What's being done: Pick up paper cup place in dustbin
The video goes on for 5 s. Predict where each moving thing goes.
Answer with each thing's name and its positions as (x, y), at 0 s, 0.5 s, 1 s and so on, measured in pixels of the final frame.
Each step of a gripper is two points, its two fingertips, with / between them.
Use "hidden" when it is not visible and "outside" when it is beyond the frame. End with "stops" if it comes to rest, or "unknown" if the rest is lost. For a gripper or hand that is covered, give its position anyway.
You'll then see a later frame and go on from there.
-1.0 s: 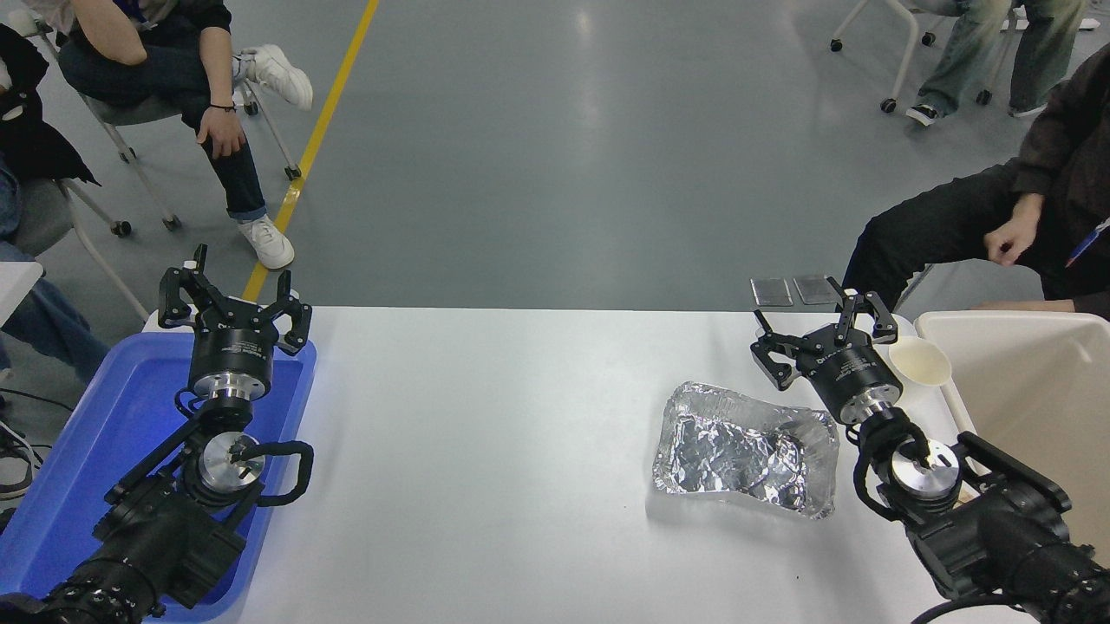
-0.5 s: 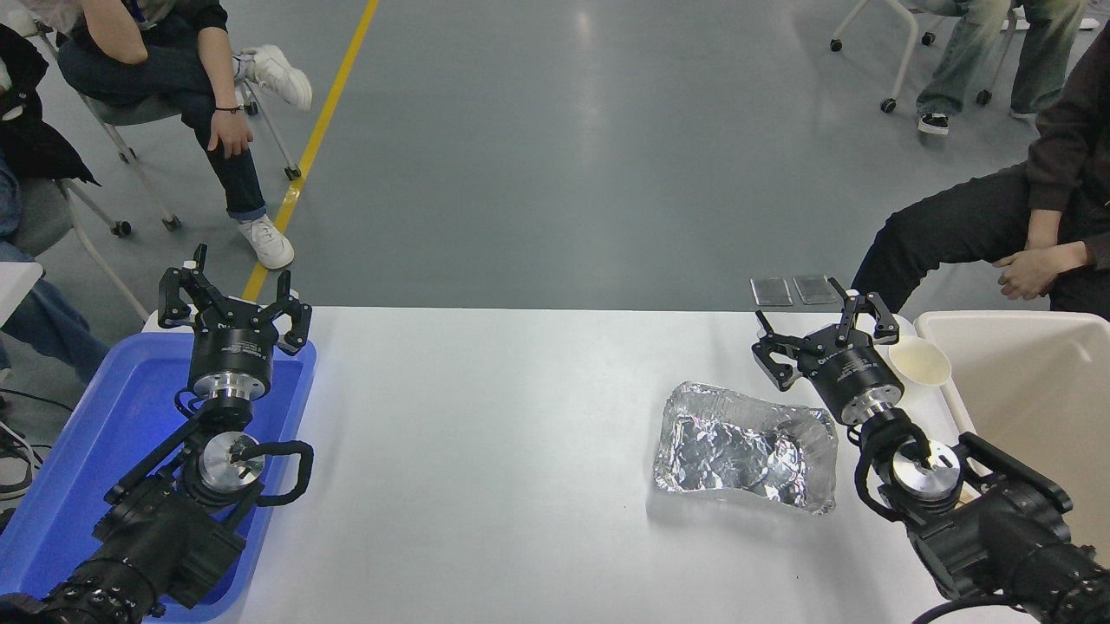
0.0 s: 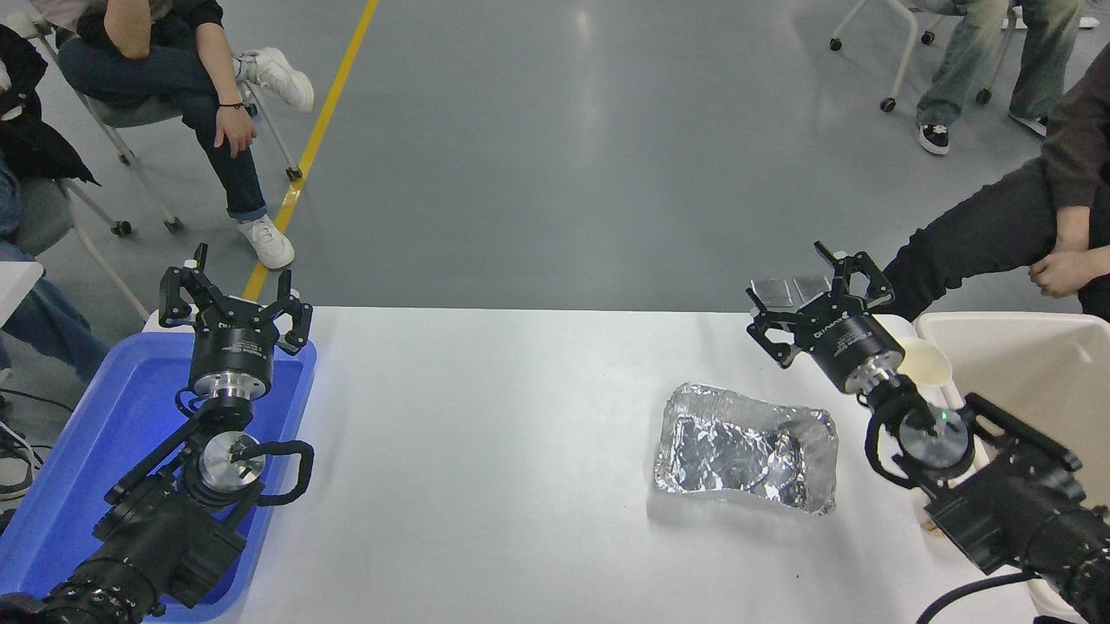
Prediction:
robot's right gripper: (808, 239)/(748, 285) (785, 167)/(776, 242) (777, 246)/(837, 278) (791, 299)/(879, 290) (790, 268)/(891, 267) (810, 282)/(915, 276) (840, 306)/(940, 292) (919, 306)/(1009, 293) (941, 350)/(1022, 345) (936, 359)/(1013, 359) (931, 361)/(986, 368)

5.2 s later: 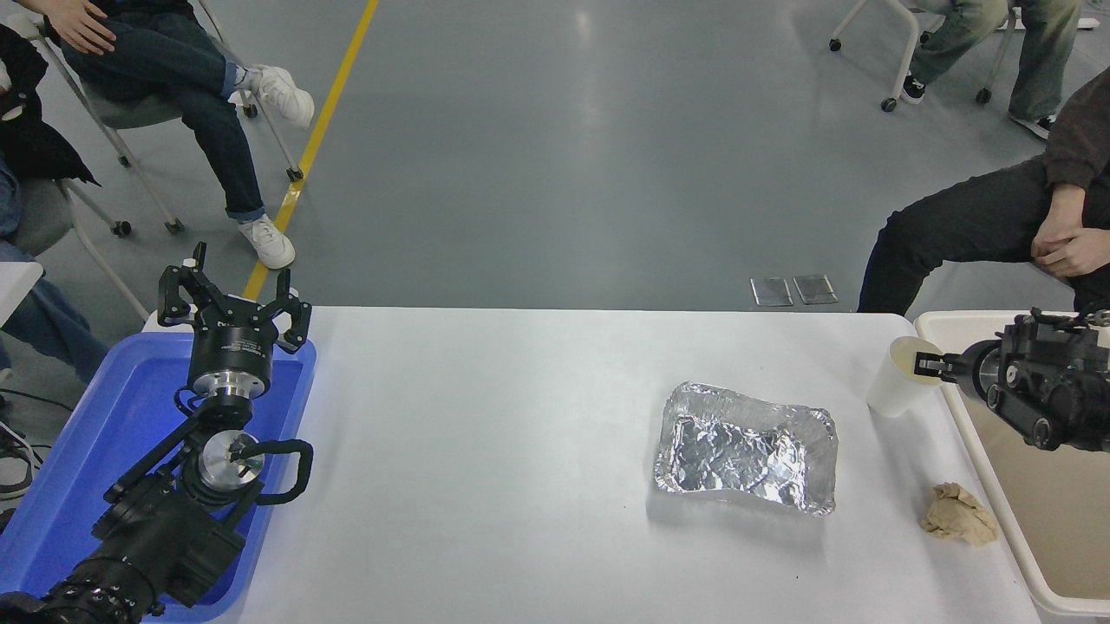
white paper cup: (907, 376) (912, 374) (919, 332) (982, 223) (1046, 147) hidden hidden (1053, 465) hidden hidden hidden
robot's right gripper: (943, 368)/(968, 372) (950, 381)/(950, 381) (944, 338)/(944, 338) (1041, 191)/(1041, 191) (1102, 114)/(1102, 114) outside outside outside (1061, 435)/outside (971, 376)/(1032, 421) (872, 328)/(946, 343)

